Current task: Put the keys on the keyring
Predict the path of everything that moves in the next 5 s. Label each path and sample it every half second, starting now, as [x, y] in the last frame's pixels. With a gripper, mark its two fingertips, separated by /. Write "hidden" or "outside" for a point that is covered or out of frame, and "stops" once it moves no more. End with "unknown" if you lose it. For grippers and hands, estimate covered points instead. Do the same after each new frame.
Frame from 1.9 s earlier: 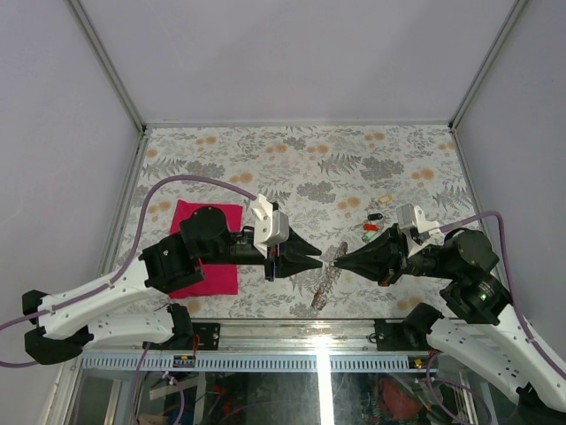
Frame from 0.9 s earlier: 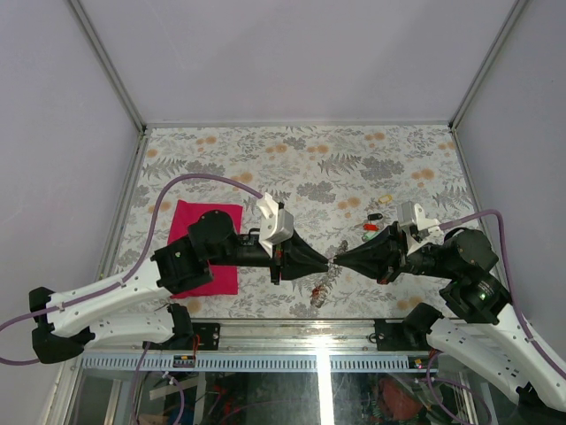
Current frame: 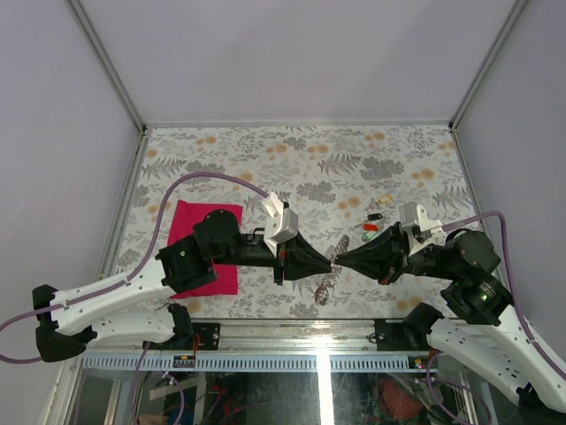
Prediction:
large metal keyring with small rings: [332, 270] [334, 267] [335, 265] [332, 268] [333, 277] [335, 286] [337, 290] [333, 290] [333, 276] [336, 267] [337, 267]
key with red tag: [324, 286] [323, 285] [322, 285] [323, 285] [334, 287] [344, 290] [343, 294] [334, 302] [336, 292] [344, 280] [343, 278]
robot's left gripper: [333, 264]/[333, 267] [334, 266]/[334, 266] [334, 264]/[334, 265] [334, 264]/[334, 264] [333, 268]/[333, 268] [332, 274]/[332, 274] [331, 278]/[331, 278] [331, 277]/[331, 278] [323, 266]/[323, 271] [322, 249]/[323, 257] [327, 244]/[328, 253]
robot's right gripper: [335, 257]/[335, 257] [336, 256]/[336, 256] [338, 252]/[338, 252] [341, 249]/[341, 248] [345, 258]/[347, 246] [339, 274]/[339, 257] [335, 277]/[334, 262] [332, 272]/[332, 272] [340, 263]/[340, 263] [337, 249]/[337, 249] [338, 244]/[338, 244]

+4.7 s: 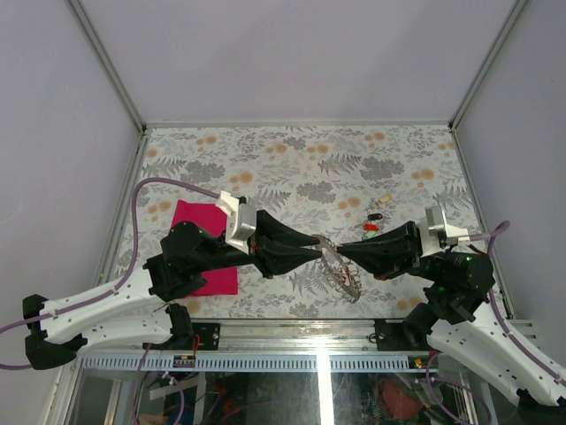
large metal keyring with small rings: [337, 267] [338, 267] [336, 265] [332, 264] [330, 268] [325, 271] [317, 275] [312, 278] [315, 275] [322, 271] [324, 269]
key with red tag: [347, 278] [340, 278] [332, 279] [327, 280] [333, 282] [326, 289] [312, 289] [309, 290] [315, 287] [323, 283] [331, 281]
robot's left gripper: [321, 242]/[323, 251] [328, 244]/[329, 253] [331, 243]/[332, 253] [333, 247]/[333, 248] [331, 250]/[331, 250] [324, 259]/[324, 259] [316, 263]/[316, 263] [314, 263]/[314, 263] [308, 257]/[309, 262] [303, 246]/[304, 255] [310, 245]/[310, 256]
robot's right gripper: [338, 245]/[338, 245] [337, 244]/[337, 244] [334, 243]/[334, 243] [333, 244]/[333, 244] [341, 253]/[342, 241] [338, 261]/[340, 247] [324, 267]/[324, 253] [314, 262]/[314, 261] [316, 263]/[316, 263] [324, 248]/[324, 248] [326, 250]/[326, 250]

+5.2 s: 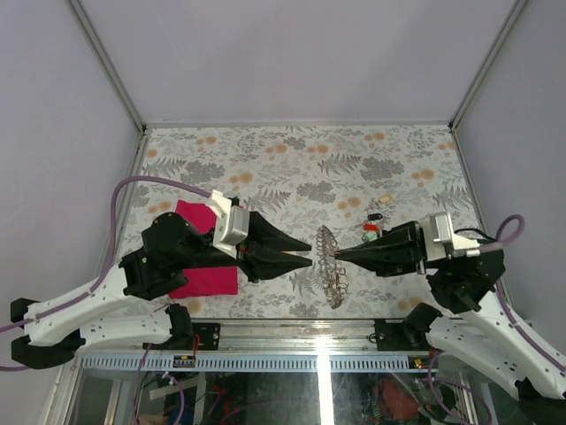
large metal keyring with small rings: [331, 267] [320, 259] [325, 261] [329, 268] [328, 271] [330, 269] [332, 269] [326, 272] stops
key with red tag: [337, 281] [317, 275] [322, 279] [324, 283] [323, 284] [325, 284] [324, 285] [322, 284] [329, 283] [322, 284] [325, 287]
robot's left gripper: [313, 250]/[313, 260] [322, 246]/[322, 257] [326, 245]/[327, 256] [330, 249]/[330, 250] [330, 250]/[330, 250] [332, 253]/[332, 254] [331, 255]/[331, 255] [330, 256]/[330, 256] [328, 256]/[328, 256] [330, 257]/[330, 257] [317, 242]/[319, 257]

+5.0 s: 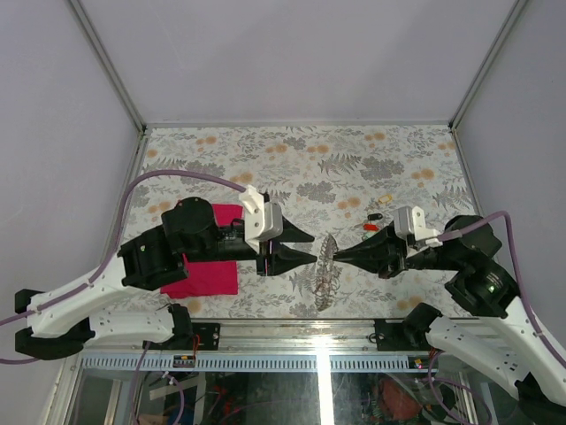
large metal keyring with small rings: [326, 272] [354, 273] [369, 259] [372, 259] [375, 259] [376, 259] [374, 261] [372, 262] [371, 263] [372, 261] [376, 261]
key with red tag: [325, 287] [365, 287] [358, 269] [363, 270] [367, 271] [371, 271] [365, 268] [360, 264] [357, 264] [360, 269] [371, 274]
robot's left gripper: [316, 241]/[319, 256] [309, 210]/[321, 225] [335, 214]/[348, 224] [358, 211]/[371, 218] [368, 224]/[379, 231] [375, 228]/[385, 235] [382, 227]/[391, 233] [386, 228]/[393, 233] [387, 231]/[392, 234] [389, 234]/[389, 234] [386, 223]/[386, 223]
robot's right gripper: [333, 254]/[333, 254] [360, 256]/[360, 256] [376, 245]/[376, 245] [381, 242]/[381, 242] [383, 242]/[383, 242] [382, 244]/[382, 244] stops

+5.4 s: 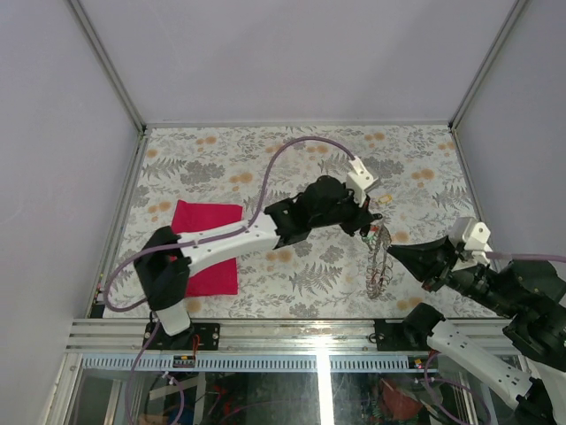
large metal keyring with small rings: [379, 261] [352, 268] [321, 274] [311, 268] [312, 267] [310, 270] [306, 274] [305, 272] [305, 271] [307, 269] [311, 266]
key with red tag: [379, 278] [351, 282] [316, 284] [308, 280] [319, 276] [317, 275] [311, 285] [312, 286] [314, 283] [313, 281] [316, 279]
key with black tag: [364, 231] [326, 237] [288, 246] [280, 250] [291, 252] [292, 253] [293, 254] stops
robot's left gripper: [371, 214]/[371, 214] [322, 223]/[322, 223] [290, 235]/[290, 235] [286, 240]/[286, 240] [296, 243]/[296, 244] [298, 242]/[298, 242] [299, 245]/[299, 246] [298, 247]/[298, 247] [301, 249]/[301, 249] stops
robot's right gripper: [388, 246]/[388, 246] [357, 252]/[357, 252] [323, 253]/[323, 253] [315, 250]/[315, 250] [314, 244]/[314, 244] [306, 249]/[306, 249] [303, 252]/[303, 252] [306, 253]/[306, 253] [305, 252]/[305, 252] [309, 248]/[309, 248] [309, 244]/[309, 244]

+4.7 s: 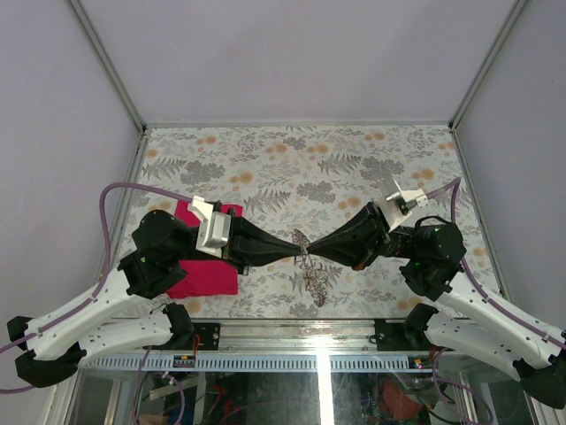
large metal keyring with small rings: [310, 267] [311, 265] [314, 259] [314, 258] [314, 256] [316, 255] [317, 252] [317, 252] [317, 255] [312, 259] [307, 265]
key with red tag: [313, 282] [318, 277] [325, 272] [319, 271] [316, 270] [315, 269] [314, 267] [315, 268] [319, 272] [312, 277] [304, 282]
key with black tag: [295, 258] [296, 257] [306, 254] [305, 250] [306, 247] [309, 246] [310, 245] [312, 245] [314, 249] hidden hidden
robot's left gripper: [302, 250]/[302, 251] [302, 249]/[302, 249] [302, 247]/[302, 250] [300, 238]/[300, 248] [299, 222]/[302, 237] [310, 223]/[312, 236] [314, 230]/[315, 231] [320, 232]/[320, 232] [319, 238]/[319, 238] [313, 250]/[313, 250] [309, 252]/[309, 252]
robot's right gripper: [309, 246]/[309, 246] [311, 242]/[311, 242] [316, 236]/[316, 236] [318, 236]/[318, 236] [315, 232]/[315, 232] [318, 232]/[318, 232] [319, 230]/[319, 230] [323, 231]/[323, 231] [322, 237]/[322, 237] [327, 254]/[327, 241] [316, 261]/[317, 246]

